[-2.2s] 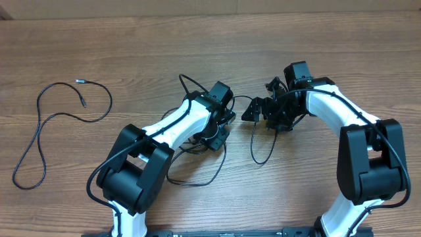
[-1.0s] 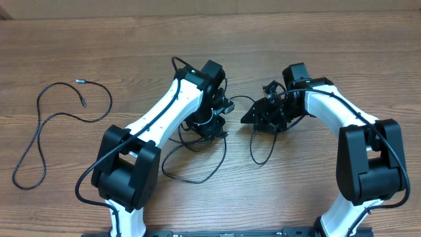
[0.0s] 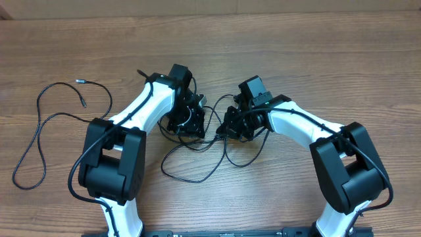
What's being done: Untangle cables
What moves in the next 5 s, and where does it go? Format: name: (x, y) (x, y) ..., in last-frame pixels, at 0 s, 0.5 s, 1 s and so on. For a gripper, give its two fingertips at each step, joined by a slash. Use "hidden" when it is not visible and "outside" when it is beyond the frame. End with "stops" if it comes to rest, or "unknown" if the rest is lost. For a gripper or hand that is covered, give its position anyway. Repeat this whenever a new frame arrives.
black cable with slim plugs: (191, 149) (197, 147) (205, 149) (210, 150) (213, 150) (215, 150) (214, 152) (210, 149) (208, 135) (204, 138) (173, 118)
robot's left gripper: (198, 137)/(205, 137) (204, 141)/(210, 140) (183, 151)/(190, 151) (183, 143)/(192, 144) (190, 148)/(204, 152) (199, 159)/(212, 168) (203, 162)/(204, 163) (200, 158)/(200, 158) (203, 132)/(203, 132) (217, 131)/(217, 131) (206, 104)/(207, 104)
robot's right gripper: (219, 133)/(219, 133) (232, 131)/(232, 131) (235, 132)/(235, 132) (231, 129)/(231, 129) (234, 124)/(240, 127) (241, 113)/(255, 125) (240, 112)/(258, 126) (243, 119)/(262, 133) (234, 113)/(240, 119) (235, 111)/(240, 115) (248, 120)/(260, 126)

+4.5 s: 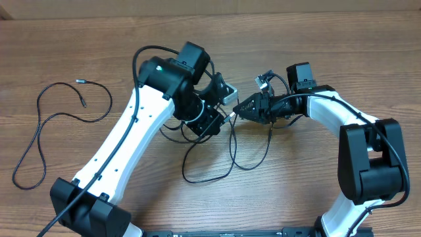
black cable with slim plugs: (204, 138) (173, 118) (141, 99) (127, 113) (113, 127) (105, 133) (102, 134) (102, 134) (92, 123) (80, 112) (76, 107)
robot's left gripper: (217, 131)/(217, 131) (206, 104)/(207, 104) (108, 39)/(108, 39) (26, 60)/(26, 60) (22, 91)/(22, 91) (49, 106)/(76, 88) (80, 111)/(97, 99) (94, 141)/(107, 131) (75, 102)/(75, 102) (44, 84)/(46, 82) (49, 96)/(65, 81)
robot's right gripper: (235, 111)/(240, 115) (248, 120)/(260, 126) (250, 117)/(273, 127) (250, 113)/(273, 123) stops

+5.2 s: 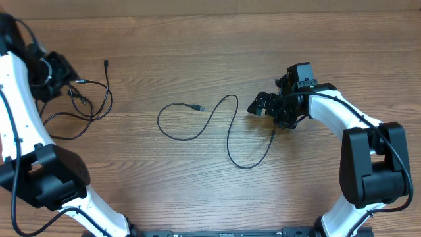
robot's left gripper: (68, 93)/(84, 80) (131, 101)/(148, 94) (181, 106)/(195, 104) (188, 104)/(200, 102) (193, 106)/(194, 106) (196, 111)/(198, 110) (193, 106)/(203, 103) (196, 108)/(199, 107) (204, 99)/(204, 99) (196, 92)/(211, 92) (195, 114)/(207, 113)
robot's right gripper: (251, 111)/(274, 121) (250, 110)/(272, 120) (286, 99)/(305, 116) (303, 98)/(320, 117) stops

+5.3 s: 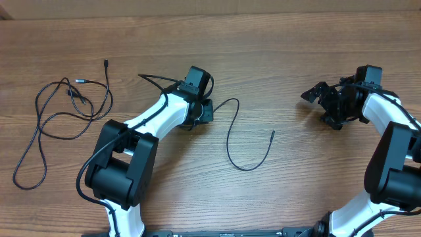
black cable with USB-A plug: (223, 129) (223, 132) (224, 134) (230, 135) (236, 140) (236, 141) (236, 142) (237, 142) (237, 140) (238, 137) (238, 133)
robot's left gripper: (201, 117)/(205, 117) (197, 134)/(198, 134) (201, 129)/(201, 129) (216, 136)/(216, 136) (214, 170)/(215, 171) (196, 184)/(208, 189) (213, 152)/(229, 157) (219, 134)/(246, 138) (227, 127)/(247, 129) (233, 115)/(242, 116) (238, 109)/(238, 109)

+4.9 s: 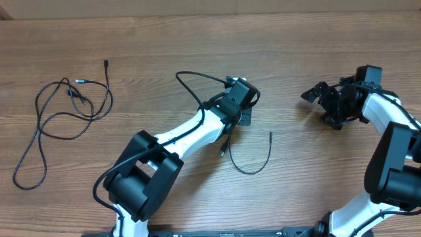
black cable with USB-A plug: (239, 135) (228, 105) (205, 76) (206, 121) (207, 134) (208, 139) (208, 138) (208, 142) (204, 145) (201, 142) (200, 141)
robot's left gripper: (238, 109)/(238, 109) (236, 73)/(236, 73) (223, 65)/(223, 65) (225, 125)/(226, 125) (217, 119)/(244, 132) (212, 109)/(242, 122) (210, 103)/(237, 116) (200, 141)/(221, 150) (181, 156)/(209, 167) (184, 139)/(213, 147) (190, 128)/(193, 129)

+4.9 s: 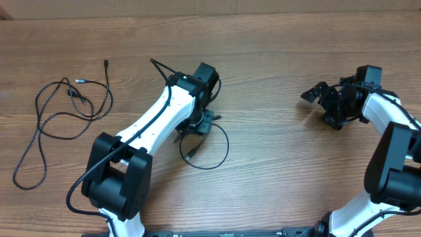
black cable with USB-A plug: (200, 141) (199, 141) (192, 139) (192, 135) (194, 136) (196, 138) (202, 142) (202, 143) (199, 141) stops
robot's left gripper: (189, 129)/(198, 131) (179, 130)/(180, 130) (151, 124)/(151, 124) (170, 106)/(170, 106) (162, 104)/(162, 104) (182, 116)/(182, 116) (212, 141)/(214, 142) (192, 148)/(204, 159) (185, 122)/(201, 127) (193, 102)/(204, 113) (196, 112)/(201, 124)

